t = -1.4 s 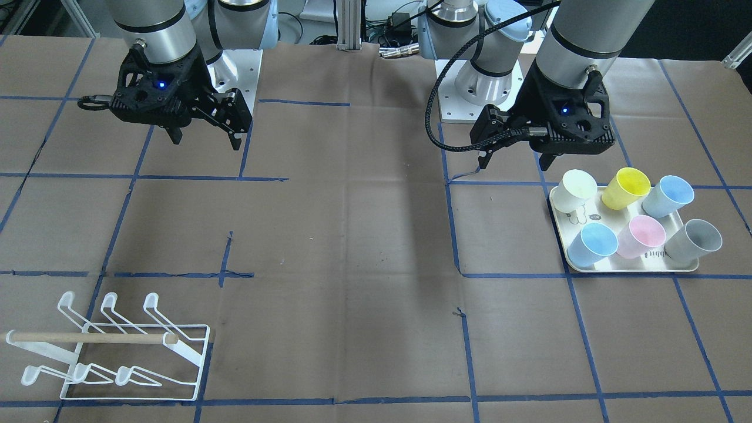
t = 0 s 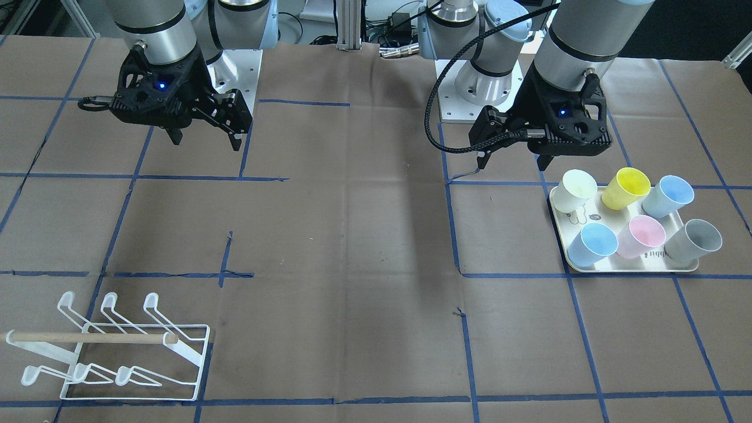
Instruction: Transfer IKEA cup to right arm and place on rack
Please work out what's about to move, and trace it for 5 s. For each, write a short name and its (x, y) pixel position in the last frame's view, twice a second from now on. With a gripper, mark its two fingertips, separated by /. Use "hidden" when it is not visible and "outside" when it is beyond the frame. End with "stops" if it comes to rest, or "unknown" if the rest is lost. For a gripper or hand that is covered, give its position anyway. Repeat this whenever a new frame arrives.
robot's left gripper: (537, 167)/(482, 166) (539, 169)/(484, 167) (583, 180)/(531, 177) (644, 188)/(595, 182) (635, 211)/(590, 207) (607, 227)/(566, 224) (597, 230)/(558, 228) (593, 235)/(555, 234) (599, 234)/(560, 234) (593, 238)/(564, 238) (577, 240)/(576, 240)

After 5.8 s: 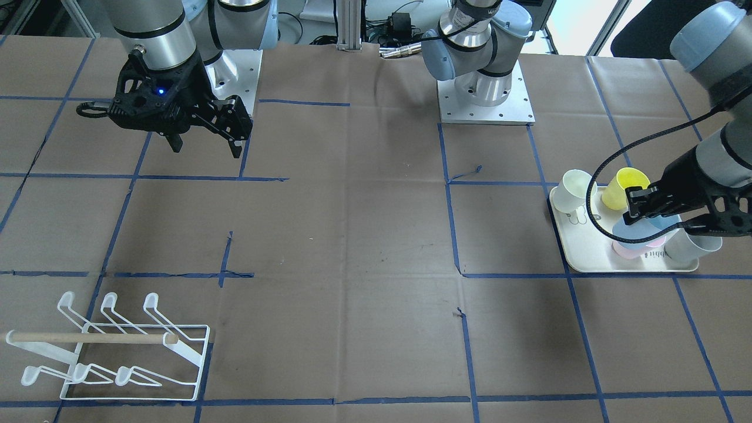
light blue cup: (644, 230) (626, 277) (607, 324) (557, 318) (494, 289) (431, 260) (410, 246) (399, 236) (395, 233) stops
robot's left gripper: (627, 221)/(626, 221) (627, 261)/(626, 261) (598, 314)/(596, 313) (501, 298)/(499, 297) (433, 259)/(432, 258) (413, 240)/(412, 239) (392, 222)/(391, 220) (388, 216)/(387, 214) stops
robot's right gripper: (237, 155)/(183, 150) (238, 174)/(185, 167) (249, 192)/(205, 188) (284, 188)/(249, 189) (325, 169)/(292, 179) (323, 176)/(299, 188) (319, 185)/(305, 199) (317, 202)/(307, 212) (313, 200)/(313, 209) (329, 212)/(327, 221) (357, 220)/(350, 226)

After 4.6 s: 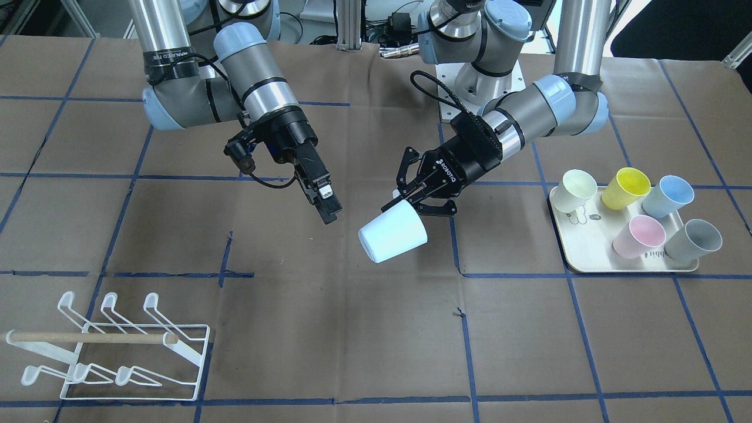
light blue cup: (392, 233) (392, 233) (392, 233) (392, 233) (393, 233) (394, 233) (395, 234) (394, 234) (355, 254) (292, 277) (204, 305)
robot's left gripper: (383, 214)/(382, 213) (383, 215)/(382, 214) (383, 215)/(382, 214) (383, 215)/(382, 214) (383, 216)/(382, 214) (383, 216)/(382, 214) (390, 224)/(378, 206) (421, 234)/(388, 188) (466, 232)/(429, 191) (508, 247)/(468, 208) (531, 276)/(486, 250)
robot's right gripper: (335, 214)/(331, 222) (361, 220)/(354, 227) (373, 225)/(367, 231) (388, 231)/(380, 238) (394, 240)/(385, 245) (397, 245)/(390, 248) (399, 245)/(392, 249) (399, 245)/(391, 249) (371, 262)/(362, 267) (309, 283)/(283, 294) (199, 316)/(155, 318)

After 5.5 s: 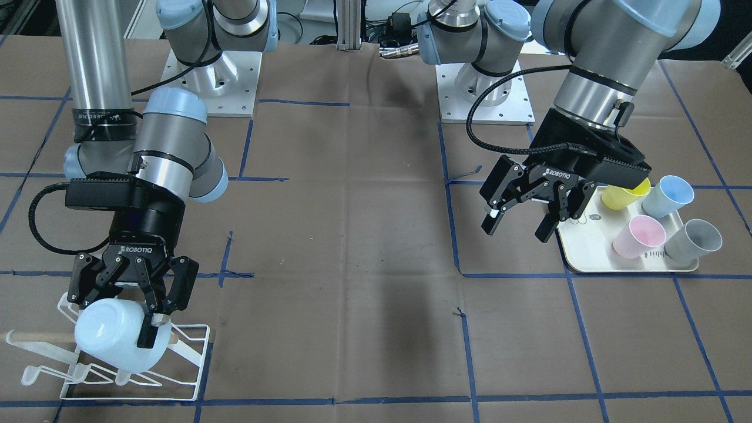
light blue cup: (122, 334) (114, 346) (107, 358) (103, 366) (105, 368) (106, 372) (106, 378) (111, 380) (124, 379) (136, 377) (136, 377)
robot's left gripper: (536, 241)/(488, 234) (545, 185)/(494, 188) (544, 172)/(490, 178) (545, 170)/(491, 174) (547, 171)/(493, 173) (568, 171)/(514, 174) (596, 165)/(548, 167) (596, 149)/(552, 149) (601, 148)/(560, 147) (597, 166)/(558, 164) (583, 183)/(547, 180)
robot's right gripper: (143, 347)/(92, 345) (116, 371)/(67, 365) (109, 381)/(64, 373) (121, 384)/(78, 376) (127, 385)/(85, 378) (119, 391)/(75, 383) (121, 398)/(78, 390) (125, 400)/(82, 392) (137, 396)/(79, 386) (134, 397)/(75, 387) (126, 385)/(62, 375)

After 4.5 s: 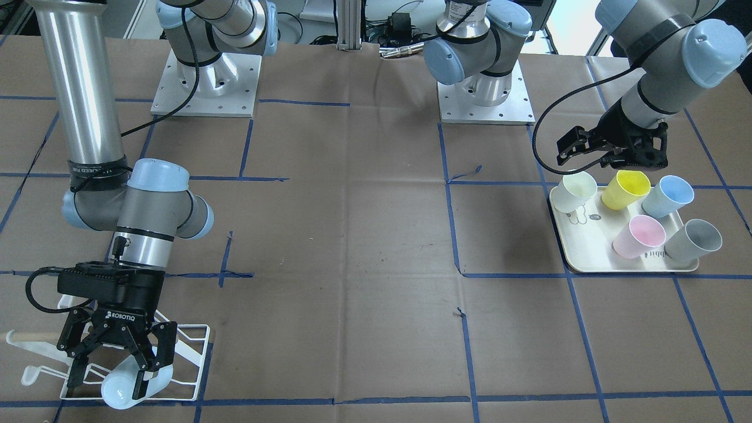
white cup: (573, 192) (573, 192) (573, 192) (573, 192) (588, 194) (615, 199) (642, 204) (636, 241) (614, 293) (587, 338) (511, 305)
robot's left gripper: (598, 164)/(559, 162) (584, 182)/(548, 179) (576, 184)/(541, 182) (578, 183)/(543, 182) (563, 185)/(554, 184) (579, 185)/(577, 185) (629, 181)/(627, 181) (633, 234)/(631, 233) (624, 298)/(622, 297) (568, 315)/(566, 314) (490, 283)/(489, 281)
robot's right gripper: (135, 397)/(76, 387) (127, 387)/(63, 377) (192, 346)/(120, 353) (304, 266)/(239, 300) (329, 224)/(281, 263) (330, 220)/(295, 255) (332, 212)/(305, 245) (324, 208)/(313, 237) (323, 210)/(314, 236) (325, 217)/(316, 240) (340, 218)/(332, 235)

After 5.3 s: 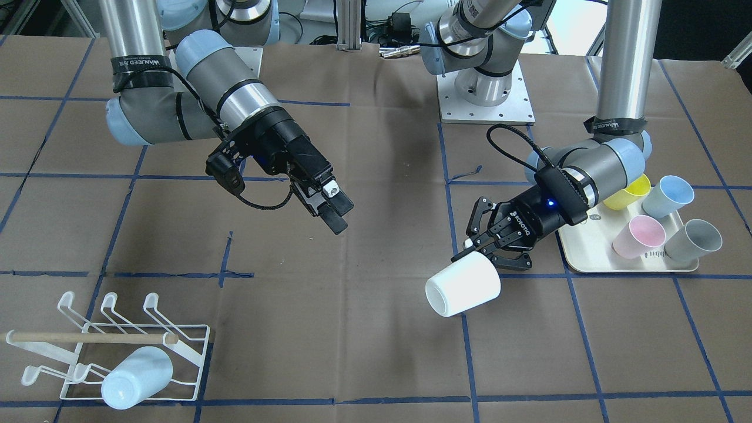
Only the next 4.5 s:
white cup: (463, 284) (455, 277) (447, 269) stops
robot's left gripper: (455, 264)/(454, 262) (441, 248)/(440, 246) (434, 244)/(433, 243) stops
robot's right gripper: (347, 213)/(343, 230) (351, 217)/(346, 234) (367, 234)/(359, 246) (387, 239)/(376, 250) (392, 238)/(381, 249) (407, 245)/(396, 255) (415, 252)/(405, 263) (432, 271)/(420, 280) (440, 280)/(427, 289) (445, 280)/(432, 289)

